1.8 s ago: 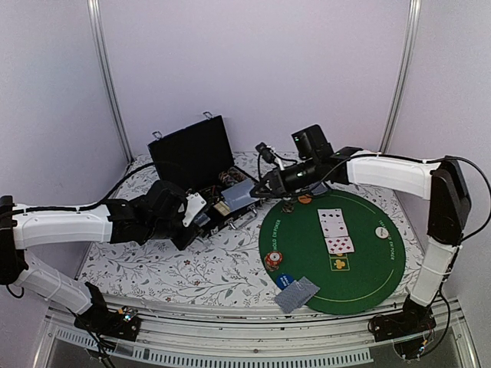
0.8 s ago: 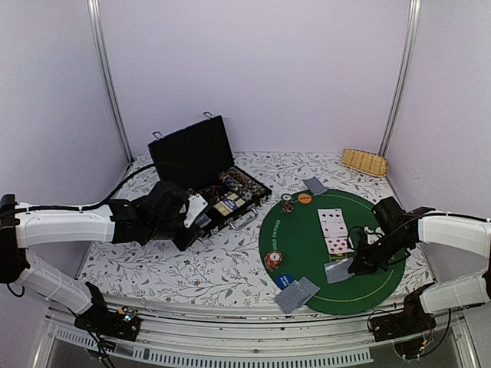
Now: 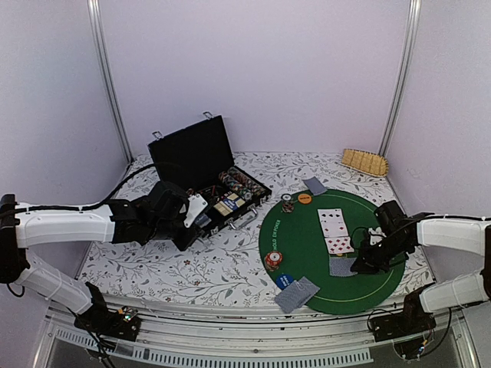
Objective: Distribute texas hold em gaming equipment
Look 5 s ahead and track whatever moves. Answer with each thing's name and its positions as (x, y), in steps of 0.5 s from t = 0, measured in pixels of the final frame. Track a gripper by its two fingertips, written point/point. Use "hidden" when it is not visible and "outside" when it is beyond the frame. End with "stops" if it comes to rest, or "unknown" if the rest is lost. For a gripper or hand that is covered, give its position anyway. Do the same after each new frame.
deck of blue-backed cards: (200, 221) (200, 221) (201, 221) (202, 221) (203, 221) (203, 222) (204, 224) (206, 225) (206, 225) (208, 225) (211, 225)
robot's left gripper: (195, 224)/(203, 233) (195, 224)/(203, 233) (196, 225)/(203, 233) (199, 227)/(207, 235) (200, 226)/(207, 235) (199, 227)/(206, 236) (197, 229)/(205, 238) (199, 229)/(206, 238) (199, 228)/(206, 238) (201, 230)/(208, 240) (206, 227)/(216, 240)
robot's right gripper: (352, 268)/(354, 270) (346, 258)/(359, 264) (313, 183)/(327, 189) (229, 201)/(235, 200) (209, 219)/(210, 219) (195, 225)/(197, 227) (201, 223)/(205, 224) (206, 223)/(210, 223) (195, 228)/(197, 228) (199, 231)/(200, 230) (206, 229)/(206, 228)

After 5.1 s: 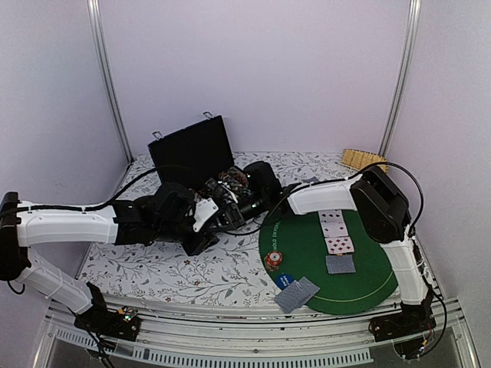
deck of blue-backed cards: (212, 225) (215, 224) (216, 227) (214, 233) (214, 231) (211, 244) (208, 256) (203, 269) stops
robot's left gripper: (207, 227)/(216, 240) (209, 222)/(223, 241) (210, 215)/(229, 241) (191, 193)/(214, 213) (187, 211)/(202, 217) (199, 226)/(200, 226) (195, 243)/(195, 243) (190, 271)/(190, 271) (186, 272)/(186, 272) (183, 269)/(183, 269) (183, 272)/(186, 272)
robot's right gripper: (206, 229)/(207, 228) (208, 224)/(208, 225) (210, 219)/(210, 220) (216, 226)/(216, 227) (218, 220)/(219, 220) (218, 220)/(218, 220) (212, 236)/(212, 236) (204, 263)/(205, 263) (202, 260)/(209, 258) (203, 252)/(212, 249) (203, 248)/(211, 244)

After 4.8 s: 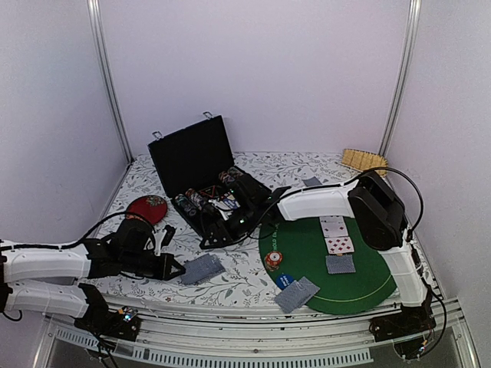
blue-backed playing card: hidden hidden hidden (203, 267) (198, 265) (198, 243) (201, 235) (213, 227) (280, 248) (337, 279) (345, 284)
blue-backed playing card: hidden hidden hidden hidden hidden (190, 248) (195, 259) (190, 279) (183, 290) stops
robot's left gripper: (185, 272)/(185, 272) (180, 272)/(185, 272) (178, 271)/(185, 271) (184, 269)/(184, 269) (183, 265)/(183, 265) (182, 232)/(182, 232) (184, 239)/(184, 239) (186, 241)/(186, 241) (169, 274)/(186, 271) (166, 287)/(194, 278) (171, 283)/(195, 274)
robot's right gripper: (202, 247)/(210, 243) (203, 249)/(212, 246) (204, 248)/(212, 245) (205, 249)/(213, 246) (206, 241)/(213, 236) (206, 233)/(210, 227) (206, 231)/(206, 231) (218, 231)/(218, 231) (313, 232)/(313, 232) (344, 281)/(344, 282) (350, 267)/(366, 271)

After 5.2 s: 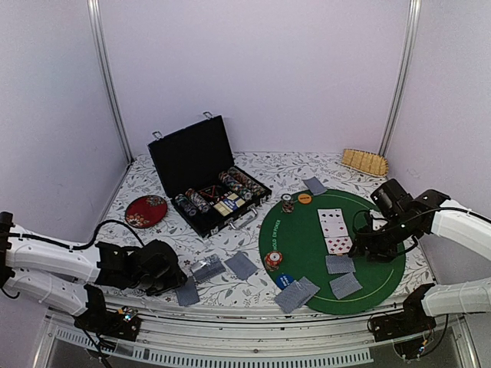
blue-backed playing card: (186, 291) (185, 293) (187, 280) (196, 264) (205, 259) (204, 267) (207, 268) (207, 268) (207, 268) hidden hidden
blue-backed playing card: (241, 265) (241, 265) (241, 265) (241, 265) (241, 265) (241, 265) (241, 265) (241, 268) (219, 255) (206, 263) (208, 271)
robot's left gripper: (174, 284)/(186, 279) (176, 285)/(176, 285) (175, 277)/(175, 277) (196, 249)/(196, 249) (210, 246)/(210, 246) (212, 256)/(212, 256) (212, 248)/(216, 255) (189, 218)/(204, 232) (149, 207)/(170, 213) stops
robot's right gripper: (349, 255)/(367, 259) (340, 249)/(356, 253) (300, 241)/(313, 240) (254, 229)/(265, 226) (244, 230)/(255, 226) (239, 245)/(249, 241) (237, 255)/(243, 252) (240, 259)/(240, 259) (218, 228)/(218, 227) (203, 273)/(203, 272) (203, 268)/(202, 268)

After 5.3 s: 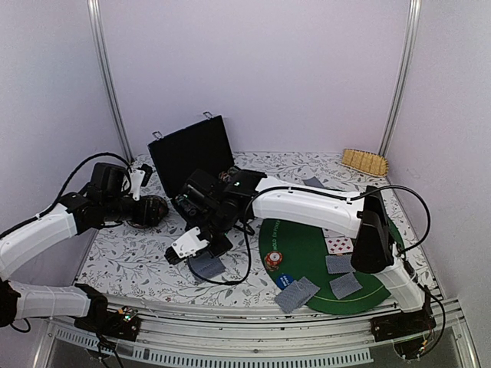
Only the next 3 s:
robot's left gripper: (147, 205)/(168, 211) (147, 205)/(168, 211) (147, 205)/(168, 211) (140, 197)/(163, 202) (112, 197)/(137, 194) (104, 193)/(129, 190) (106, 190)/(132, 187)
robot's right gripper: (195, 256)/(195, 256) (198, 263)/(198, 263) (198, 266)/(189, 252) (188, 233)/(183, 194) (346, 151)/(370, 141) (371, 186)/(396, 184) (367, 194)/(391, 189)

